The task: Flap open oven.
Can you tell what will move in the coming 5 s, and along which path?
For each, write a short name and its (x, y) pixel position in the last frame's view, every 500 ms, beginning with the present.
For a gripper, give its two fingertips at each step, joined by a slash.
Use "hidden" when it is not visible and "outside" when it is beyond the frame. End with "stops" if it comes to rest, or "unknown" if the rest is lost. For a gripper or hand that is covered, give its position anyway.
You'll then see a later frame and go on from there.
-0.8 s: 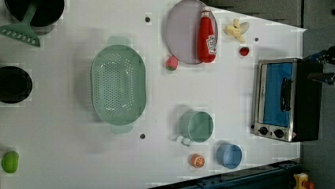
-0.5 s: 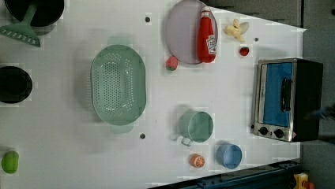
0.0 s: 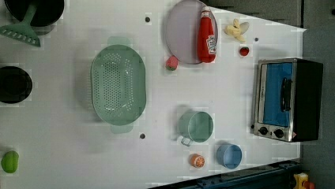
blue oven door with black handle: (278, 94) (278, 94) (278, 94) (278, 94) (278, 94) (278, 94) (278, 94) (274, 94) (265, 94) (255, 93) (249, 92)
robot gripper: outside outside (309, 109)/(306, 108) (304, 101)/(302, 100) (288, 104)/(286, 103) (287, 102)/(285, 101) (285, 99)/(283, 98) (278, 97)/(276, 96) (264, 96)/(262, 95) (250, 96)/(248, 95) (243, 92)/(241, 91)

